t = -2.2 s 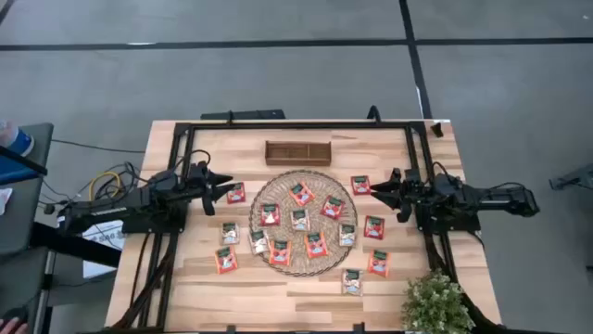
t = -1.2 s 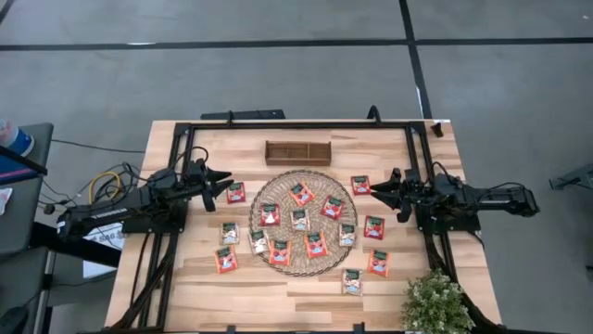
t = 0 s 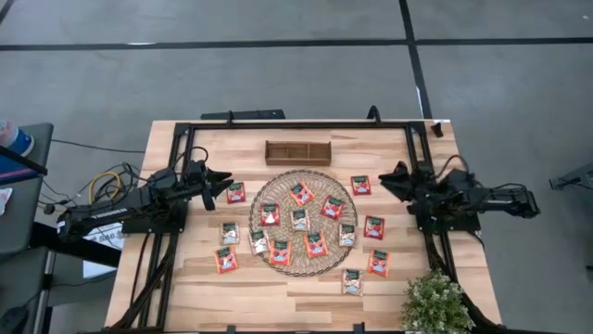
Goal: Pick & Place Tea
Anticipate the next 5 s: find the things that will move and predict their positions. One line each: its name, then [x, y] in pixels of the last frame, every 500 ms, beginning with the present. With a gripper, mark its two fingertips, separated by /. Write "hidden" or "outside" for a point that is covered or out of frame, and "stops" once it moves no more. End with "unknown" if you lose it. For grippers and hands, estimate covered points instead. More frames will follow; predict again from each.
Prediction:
robot's right gripper: [382, 182]/[380, 177] [383, 167]/[384, 160] [374, 161]/[377, 154] [371, 165]/[375, 155] [366, 176]/[370, 165] [362, 181]/[363, 170] [360, 185]/[360, 174] [358, 182]/[359, 172] [359, 185]/[359, 175] [358, 177]/[359, 176] [354, 171]/[354, 171]

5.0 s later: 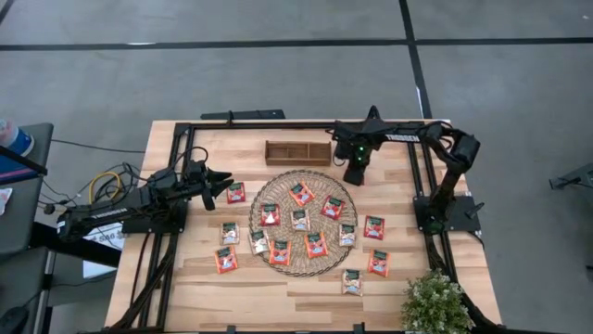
red tea bag: [356, 176] hidden hidden hidden hidden hidden hidden hidden hidden [320, 147] [320, 147]
robot's right gripper: [354, 171]/[354, 171] [330, 140]/[330, 140] [320, 121]/[320, 121] [318, 135]/[318, 135] [320, 141]/[320, 141] [320, 140]/[320, 140] [319, 143]/[319, 142] [319, 142]/[320, 140] [316, 141]/[318, 137] [322, 139]/[323, 133] [345, 178]/[346, 172]

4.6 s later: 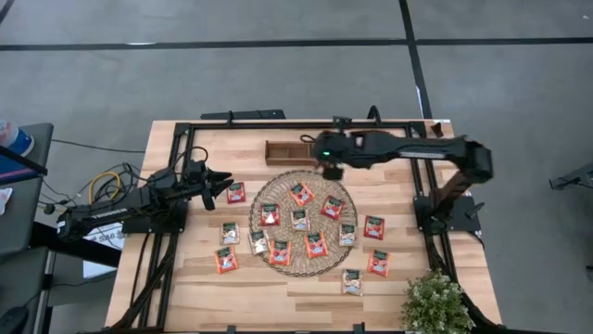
robot's right gripper: [326, 149]/[327, 143] [351, 183]/[352, 177] [374, 209]/[374, 204] [375, 219]/[375, 210] [375, 221]/[375, 209] [373, 220]/[373, 210] [373, 221]/[373, 211] [377, 224]/[378, 215] [377, 222]/[377, 218] [378, 220]/[378, 220] [380, 209]/[380, 209]

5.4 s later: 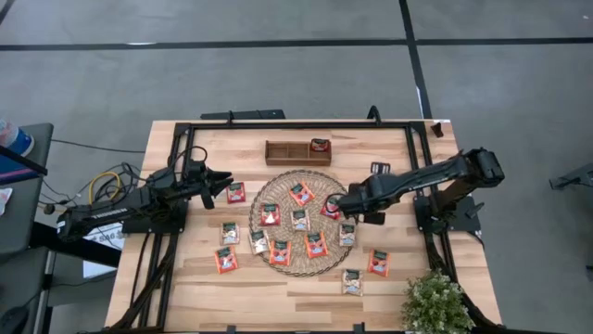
robot's right gripper: [375, 188]/[375, 188] [359, 154]/[359, 154] [333, 137]/[333, 137] [321, 132]/[321, 132] [321, 134]/[321, 134] [324, 137]/[324, 137] [323, 139]/[323, 139] [323, 139]/[323, 139] [322, 142]/[322, 142] [322, 145]/[322, 142] [325, 138]/[324, 134]

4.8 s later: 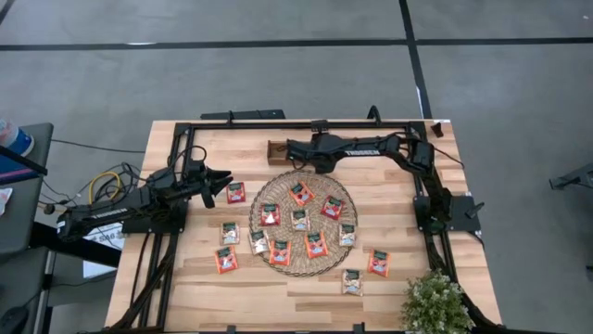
robot's right gripper: [323, 141]/[322, 137] [342, 149]/[342, 144] [347, 172]/[348, 168] [352, 188]/[353, 179] [338, 199]/[339, 189] [336, 204]/[338, 195] [336, 207]/[338, 199] [333, 203]/[334, 195] [337, 202]/[338, 196] stops

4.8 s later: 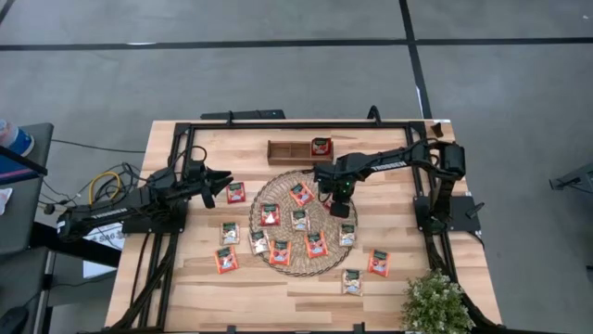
red tea bag: [335, 203] [335, 202] [335, 202] [337, 203] [338, 204] [338, 204] [338, 202] [337, 190] hidden hidden hidden
robot's right gripper: [338, 200]/[338, 200] [340, 201]/[340, 199] [341, 202]/[343, 195] [339, 196]/[341, 189] [336, 201]/[339, 194] [340, 203]/[343, 197] [340, 200]/[341, 199] [343, 190]/[343, 190] [328, 147]/[328, 147] [320, 137]/[320, 137] [324, 140]/[324, 140]

